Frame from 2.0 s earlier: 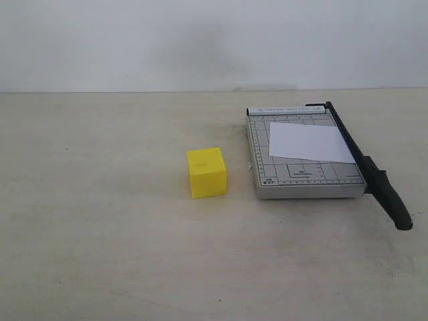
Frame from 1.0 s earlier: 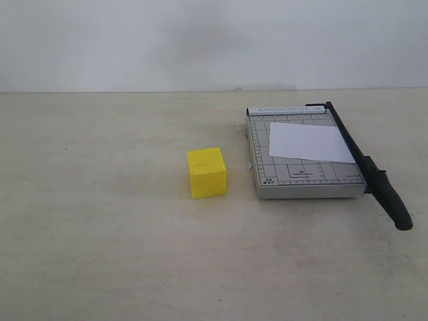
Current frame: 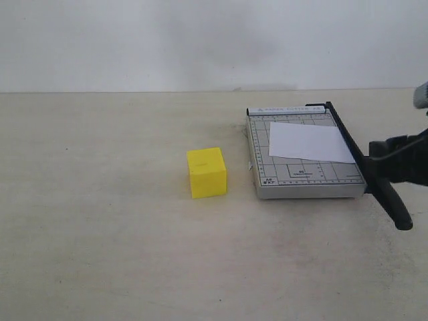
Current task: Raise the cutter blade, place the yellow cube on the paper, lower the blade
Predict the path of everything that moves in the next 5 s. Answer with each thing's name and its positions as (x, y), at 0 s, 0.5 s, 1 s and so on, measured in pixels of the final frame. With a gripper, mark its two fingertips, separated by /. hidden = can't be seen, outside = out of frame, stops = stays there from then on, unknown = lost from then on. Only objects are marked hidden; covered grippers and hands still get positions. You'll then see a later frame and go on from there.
black cutter blade with handle: (372, 173) (372, 173) (372, 173) (374, 169) (380, 149) (385, 124) (388, 109) stops
robot's left gripper: outside outside outside outside outside outside outside outside outside outside (85, 132)/(87, 131)
robot's right gripper: (374, 149)/(413, 145) (367, 151)/(404, 146) (368, 198)/(405, 196) (382, 202)/(397, 202) (399, 137)/(415, 137) outside outside outside outside outside outside

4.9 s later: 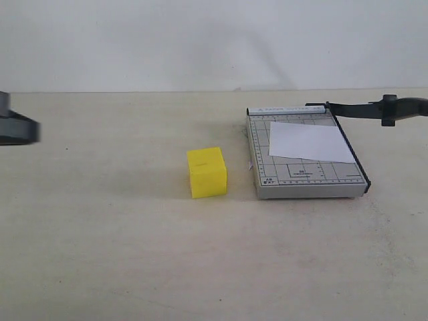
white paper sheet: (310, 142) (310, 142) (310, 142) (310, 142) (310, 142) (315, 142) (321, 141) (328, 140) (334, 138) stops
robot's left gripper: (31, 131)/(34, 131) (131, 83)/(134, 82) (87, 86)/(87, 83) (260, 72)/(262, 73) (322, 132)/(325, 134) (330, 138)/(332, 140) (306, 151)/(309, 152) (322, 149)/(325, 150) (330, 144)/(332, 145) (273, 112)/(276, 112) (79, 169)/(81, 167)
robot's right gripper: outside outside outside outside outside outside outside (413, 207)/(413, 207) (412, 206)/(412, 206) (411, 212)/(411, 212) (412, 229)/(413, 229)

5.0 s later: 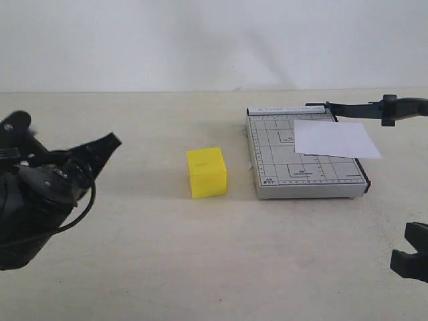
yellow cube: (207, 173) (207, 173) (207, 173) (207, 173) (207, 173) (208, 171) (207, 157) (263, 125) (322, 101) (334, 99) (326, 118)
robot's left gripper: (79, 169)/(81, 167) (176, 107)/(179, 108) (182, 142)/(214, 144) (186, 160)/(250, 162) (188, 161)/(244, 160) (189, 162)/(236, 169) (190, 150)/(230, 160) (230, 129)/(270, 151) (316, 72)/(356, 95) (319, 90)/(353, 114) (319, 101)/(352, 124)
robot's right gripper: (412, 229)/(413, 229) (412, 231)/(413, 231) (412, 231)/(413, 231) (411, 231)/(411, 231) (409, 226)/(409, 226) (391, 216)/(391, 216) (390, 216)/(391, 216) (390, 216)/(391, 216) (392, 219)/(392, 219) (390, 215)/(390, 215) (386, 213)/(386, 213)

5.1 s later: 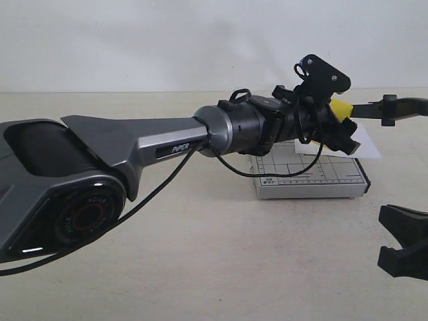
robot's left gripper: (319, 103)/(351, 127) (312, 109)/(343, 133) (305, 108)/(345, 141) (311, 40)/(362, 71) (269, 10)/(301, 21) (392, 53)/(395, 55) (253, 142)/(256, 143) (35, 9)/(40, 9) outside outside outside
robot's right gripper: (386, 213)/(386, 213) (385, 212)/(385, 212) (385, 212)/(385, 212) (383, 213)/(383, 213) (381, 210)/(382, 210) (381, 210)/(381, 210) (381, 210)/(382, 210) (380, 214)/(381, 214) (385, 224)/(385, 224) (376, 215)/(377, 215) (379, 223)/(380, 223)

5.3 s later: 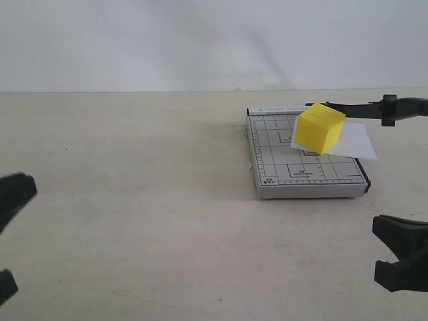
black cutter blade with handle: (388, 109) (388, 109) (388, 109) (388, 109) (388, 109) (388, 109) (388, 109) (388, 110) (380, 145) (376, 163) (375, 167)
robot's left gripper: (37, 191)/(40, 193) outside outside (40, 228)/(42, 232) outside outside outside outside stops
robot's right gripper: (379, 223)/(380, 223) (379, 223)/(380, 223) (379, 223)/(380, 223) (379, 175)/(380, 175) outside (406, 85)/outside (391, 112)/(423, 109) (397, 118)/(414, 117) (384, 174)/(400, 174) (376, 200)/(391, 200) (375, 205)/(389, 205)

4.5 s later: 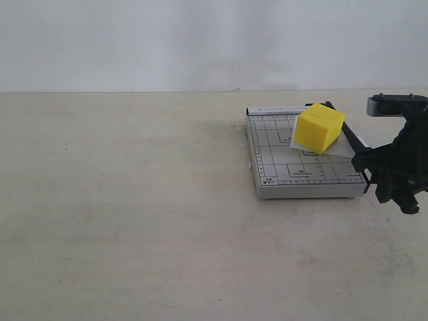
black cutter blade with handle: (376, 163) (375, 167) (372, 173) stops
robot's right gripper: (376, 200)/(391, 200) (375, 205)/(389, 205) (372, 215)/(387, 215) (372, 215)/(386, 215) (366, 220)/(390, 219) (386, 194)/(413, 192) outside outside outside outside outside

